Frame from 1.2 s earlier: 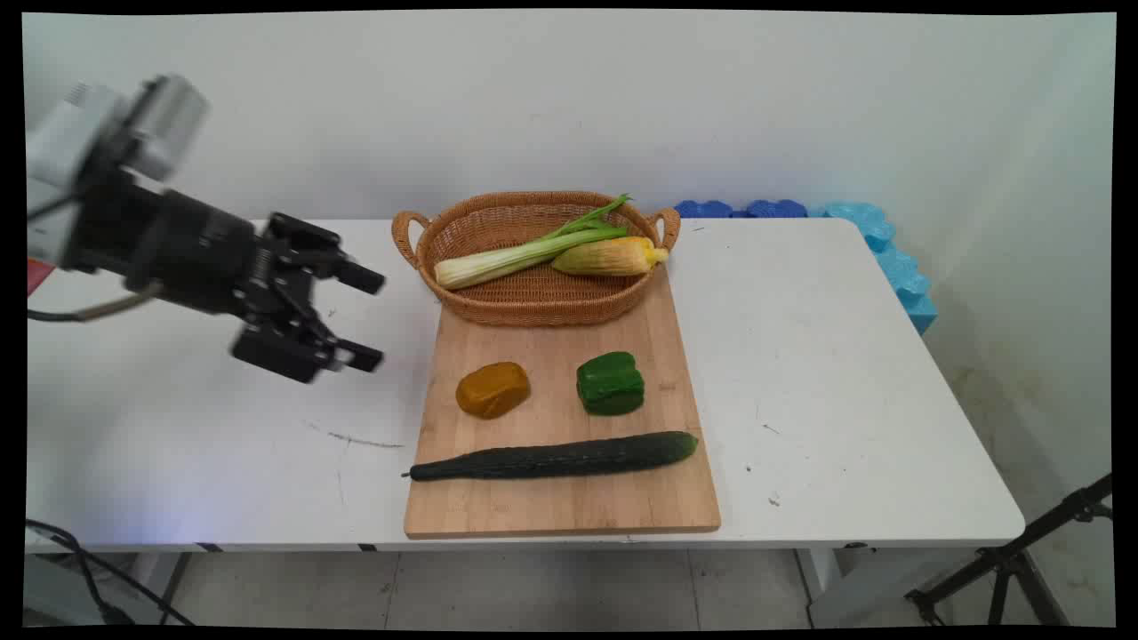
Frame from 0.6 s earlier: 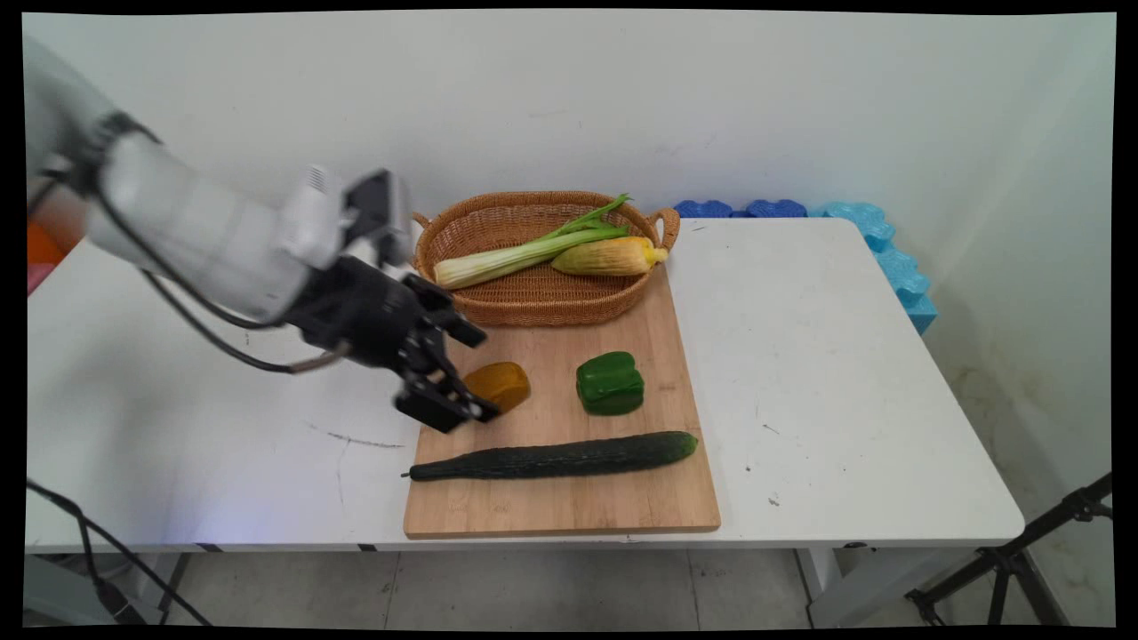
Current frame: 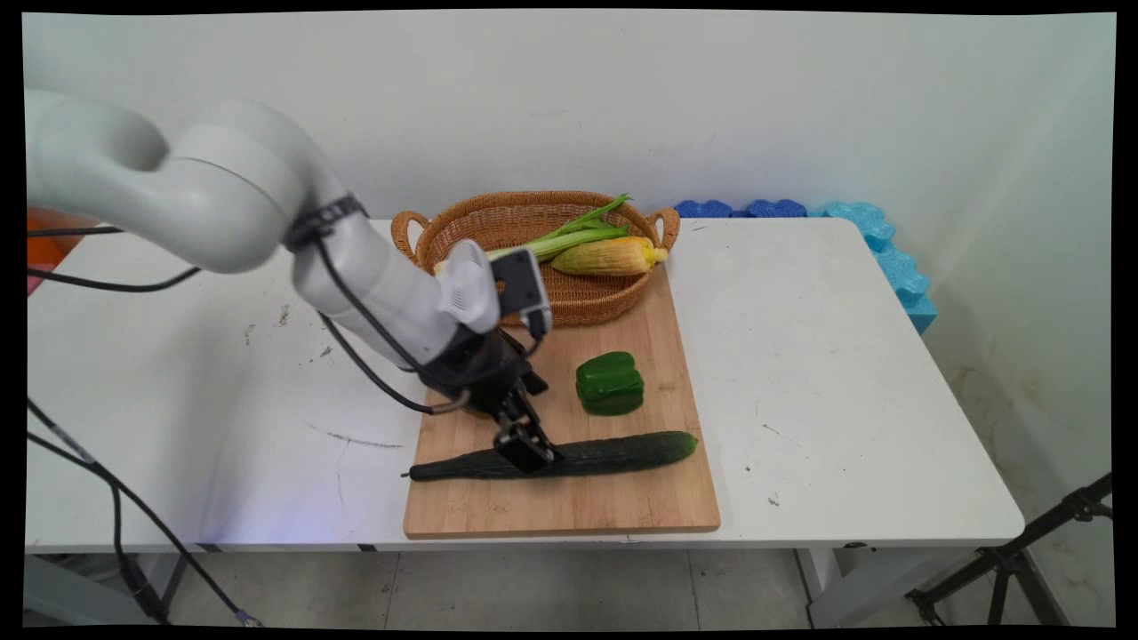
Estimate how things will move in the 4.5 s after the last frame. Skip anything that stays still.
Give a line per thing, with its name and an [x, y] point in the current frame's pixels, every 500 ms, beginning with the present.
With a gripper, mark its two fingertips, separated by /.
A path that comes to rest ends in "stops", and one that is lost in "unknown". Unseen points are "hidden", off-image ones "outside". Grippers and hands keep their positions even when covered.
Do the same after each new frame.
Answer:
dark green cucumber: [562, 457] [562, 457] [562, 458] [564, 452] [570, 410] [561, 318] [539, 257] [531, 252] [523, 248] [519, 245]
black robot gripper: [551, 460]/[542, 388] [562, 480]/[560, 409] [566, 483]/[563, 426] [565, 471]/[563, 434] [576, 426]/[571, 391] [577, 327]/[568, 298] [563, 262]/[556, 237] [559, 259]/[552, 233] stops

